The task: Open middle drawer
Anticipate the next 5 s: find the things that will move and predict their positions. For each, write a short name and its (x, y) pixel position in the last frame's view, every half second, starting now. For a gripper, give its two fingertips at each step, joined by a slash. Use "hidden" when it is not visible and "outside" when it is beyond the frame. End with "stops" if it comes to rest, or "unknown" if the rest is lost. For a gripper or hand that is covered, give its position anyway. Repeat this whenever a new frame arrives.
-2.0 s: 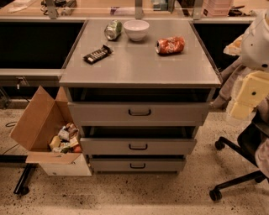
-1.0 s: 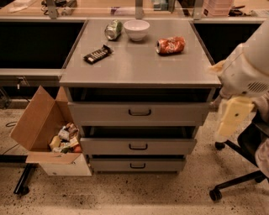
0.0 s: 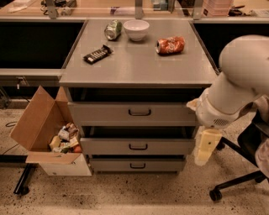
robot gripper: (187, 105)/(200, 163) (177, 127)/(185, 180) (172, 138)/(177, 188) (169, 140)/(174, 188) (167, 137)/(173, 183) (165, 135)/(171, 178) (165, 136)/(170, 175) (165, 134)/(169, 171) (165, 134)/(167, 170) (163, 136)/(165, 167) (162, 140)/(164, 160)

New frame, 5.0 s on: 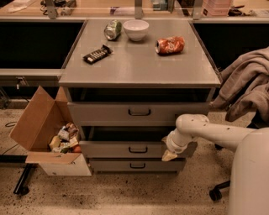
gray drawer with black handle: (138, 143) (138, 147) (138, 148) (138, 148) (138, 148) (138, 149) (139, 151) stops
robot gripper: (162, 140)/(164, 160) (162, 147)/(164, 159) (163, 148)/(166, 163) (163, 146)/(168, 171) (163, 144)/(170, 178) (165, 148)/(170, 175) (167, 157)/(169, 168) (167, 159)/(170, 170) (168, 159)/(170, 170) (168, 157)/(171, 173) (169, 154)/(175, 183)

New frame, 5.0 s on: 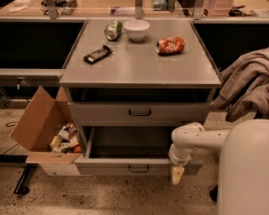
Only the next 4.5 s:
gray drawer with black handle: (139, 152) (139, 152) (139, 152) (139, 155) (139, 157) stops
robot gripper: (169, 154)/(175, 183) (168, 156)/(177, 187) (167, 157)/(178, 192) (169, 162)/(177, 189) (170, 167)/(175, 185) (171, 170)/(174, 183) stops

